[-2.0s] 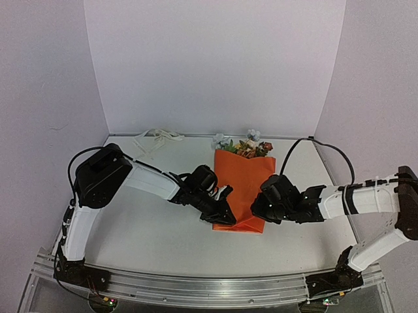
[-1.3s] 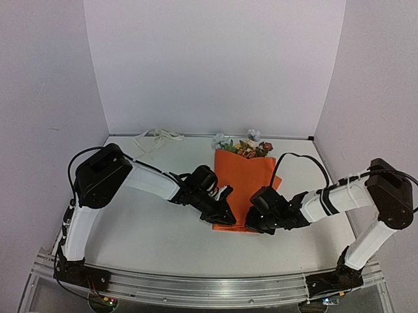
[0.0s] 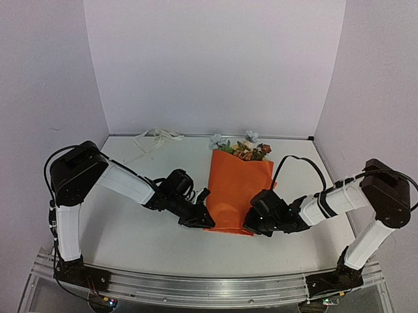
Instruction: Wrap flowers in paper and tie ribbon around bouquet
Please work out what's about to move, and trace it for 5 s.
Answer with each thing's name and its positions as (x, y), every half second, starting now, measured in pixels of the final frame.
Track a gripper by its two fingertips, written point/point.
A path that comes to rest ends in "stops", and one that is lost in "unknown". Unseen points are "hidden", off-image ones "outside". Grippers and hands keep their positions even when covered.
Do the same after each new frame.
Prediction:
left gripper: (215, 225)/(212, 228) (211, 226)/(208, 229) (205, 222)/(202, 226) (214, 203)/(212, 206) (215, 211)/(213, 214) (220, 219)/(217, 222) (221, 222)/(218, 224) (220, 219)/(217, 222) (216, 206)/(213, 211) (215, 197)/(212, 202) (217, 188)/(214, 192)

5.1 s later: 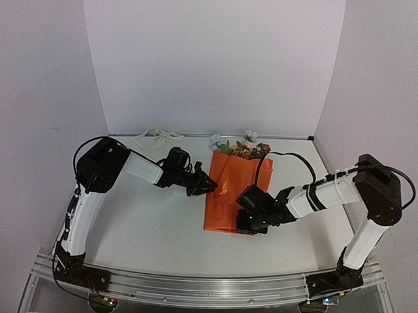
orange paper-wrapped bouquet: (238, 184) (238, 184) (240, 184) (242, 185) (242, 185) (242, 185) (242, 178) stops
left gripper: (217, 186)/(215, 190) (215, 170)/(212, 174) (211, 161)/(208, 166) (205, 155)/(201, 160) (190, 159)/(185, 164) (178, 163)/(173, 169) (161, 154)/(155, 160) (152, 148)/(144, 153) (155, 146)/(145, 149) (162, 145)/(153, 146) (162, 149)/(157, 150)
right gripper: (236, 229)/(240, 231) (236, 229)/(240, 231) (238, 229)/(241, 231) (242, 226)/(246, 229) (253, 204)/(267, 211) (261, 200)/(270, 205) (266, 187)/(270, 192) (268, 181)/(273, 187) (268, 178)/(278, 186) (269, 173)/(280, 182) (272, 171)/(282, 180)

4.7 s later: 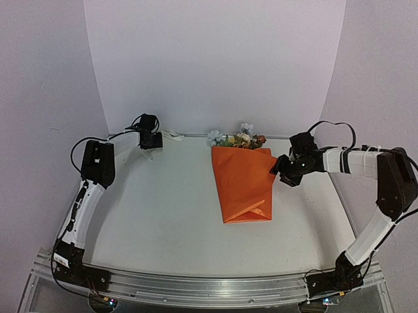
white printed ribbon: (157, 139) (163, 141) (179, 181) (182, 198) (178, 202) (176, 202) (173, 187) (192, 151) (212, 179) (225, 207) (231, 199)
left gripper: (161, 146)/(153, 147) (163, 151)/(160, 153) (177, 188)/(175, 191) (178, 195)/(176, 198) (170, 187)/(169, 190) (165, 182)/(163, 185) (148, 160)/(146, 163) (146, 136)/(145, 139) (156, 164)/(151, 169) (153, 193)/(141, 204) (157, 182)/(147, 192)
right gripper: (270, 172)/(280, 181) (274, 170)/(284, 179) (257, 177)/(270, 184) (228, 182)/(239, 187) (198, 186)/(206, 190) (189, 190)/(195, 194) (199, 173)/(201, 177) (250, 119)/(251, 124) (271, 155)/(272, 160) (274, 186)/(276, 191) (288, 176)/(289, 182)

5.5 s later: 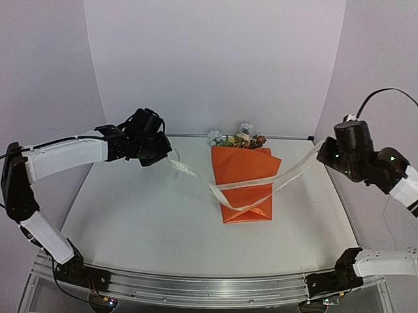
white printed ribbon: (244, 183) (235, 185) (208, 220) (208, 220) (209, 220) (210, 220) (212, 221) (215, 221) (214, 222) (212, 222) (210, 222)
left gripper: (171, 151)/(168, 155) (135, 158)/(131, 163) (112, 189)/(105, 196) (111, 188)/(104, 195) (110, 187)/(104, 195) (108, 188)/(102, 196) (105, 191)/(99, 199) (101, 193)/(96, 202) (120, 194)/(113, 202) (150, 193)/(140, 201) (178, 193)/(166, 199)
right gripper: (319, 153)/(317, 158) (322, 180)/(321, 184) (292, 213)/(310, 223) (300, 211)/(314, 222) (308, 209)/(318, 221) (316, 203)/(325, 216) (325, 193)/(336, 205) (333, 182)/(346, 195) (327, 180)/(340, 193) (314, 183)/(326, 196) (301, 185)/(312, 199)

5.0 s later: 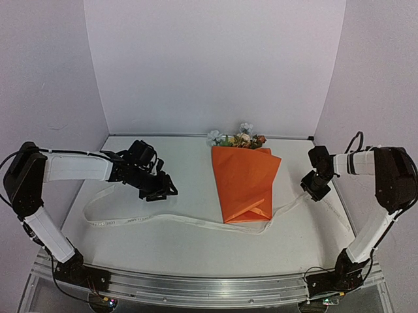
orange paper-wrapped bouquet: (244, 175) (244, 175) (244, 175) (244, 175) (244, 175) (244, 175) (244, 175) (244, 175) (242, 175) (239, 172) (234, 171)
left gripper: (178, 193)/(166, 199) (180, 199)/(170, 204) (180, 202)/(171, 206) (177, 204)/(169, 209) (171, 215)/(167, 218) (171, 217)/(167, 220) (180, 193)/(173, 196) (181, 191)/(173, 195) (183, 191)/(175, 196) (180, 195)/(173, 200) (175, 199)/(168, 203)
right gripper: (301, 185)/(312, 199) (302, 185)/(312, 197) (302, 186)/(310, 197) (300, 189)/(305, 196) (307, 170)/(310, 176) (316, 185)/(322, 192) (277, 176)/(296, 188) (256, 186)/(276, 197) (253, 192)/(269, 202) (252, 190)/(262, 196) (247, 186)/(253, 190)

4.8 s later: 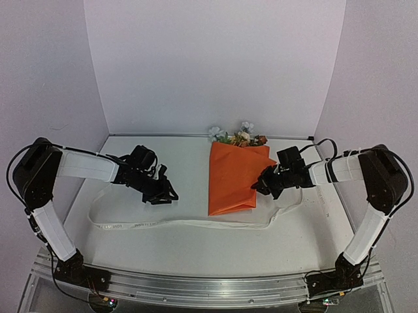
orange paper-wrapped bouquet: (237, 170) (228, 174) (220, 185) (213, 200) (213, 205) (212, 207) (211, 209) (211, 210) stops
white printed ribbon: (210, 222) (210, 222) (210, 223) (207, 226) (203, 229) stops
left gripper: (178, 198)/(171, 203) (170, 199)/(163, 203) (164, 198)/(157, 204) (164, 203)/(157, 208) (167, 212)/(161, 217) (169, 219)/(163, 223) (170, 226)/(164, 230) (173, 223)/(169, 227) (178, 214)/(175, 218) (198, 229)/(195, 233) (220, 248)/(215, 252)
right gripper: (251, 187)/(257, 191) (242, 187)/(248, 190) (235, 195)/(243, 198) (230, 216)/(237, 220) (230, 230)/(236, 235) (229, 231)/(235, 236) (228, 232)/(234, 237) (232, 231)/(240, 239) (239, 230)/(252, 242) (249, 233)/(257, 242) (259, 235)/(260, 240)

